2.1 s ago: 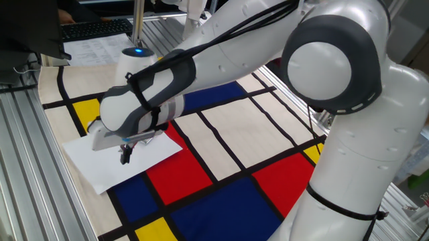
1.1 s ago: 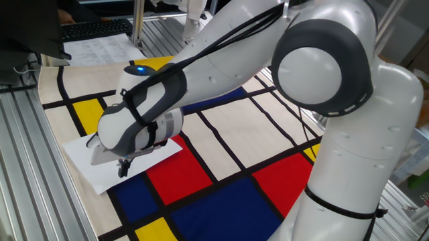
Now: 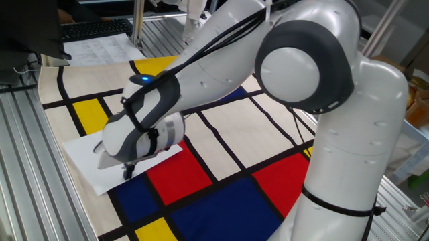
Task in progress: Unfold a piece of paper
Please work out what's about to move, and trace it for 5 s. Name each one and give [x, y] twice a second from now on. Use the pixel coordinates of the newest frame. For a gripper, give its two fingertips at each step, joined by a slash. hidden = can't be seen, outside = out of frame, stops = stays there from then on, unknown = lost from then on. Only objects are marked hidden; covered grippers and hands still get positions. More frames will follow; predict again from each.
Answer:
gripper: [126, 178]/[126, 178] [131, 176]/[131, 176] [131, 175]/[131, 175] [135, 172]/[135, 172] [132, 172]/[132, 172] [118, 176]/[118, 176] [113, 184]/[113, 184] [111, 187]/[111, 187] [111, 187]/[111, 187] [113, 185]/[113, 185] [114, 183]/[114, 183]

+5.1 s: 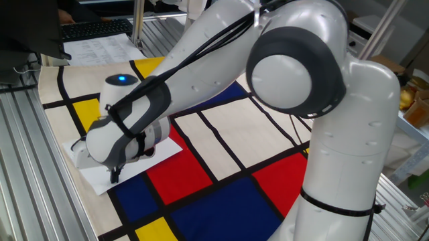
gripper: [114, 181]/[114, 181] [116, 173]/[116, 173] [116, 165]/[116, 165] [117, 160]/[117, 160] [119, 153]/[119, 153] [122, 146]/[122, 146] [130, 136]/[130, 136] [141, 127]/[141, 127] [150, 122]/[150, 122] [155, 120]/[155, 120] [172, 115]/[172, 115]

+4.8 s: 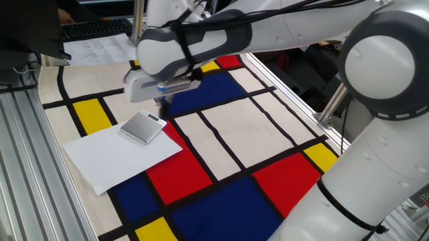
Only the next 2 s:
gripper: [164, 117]/[164, 117] [175, 115]/[175, 115] [179, 115]/[179, 115] [181, 114]/[181, 114] [188, 106]/[188, 106]

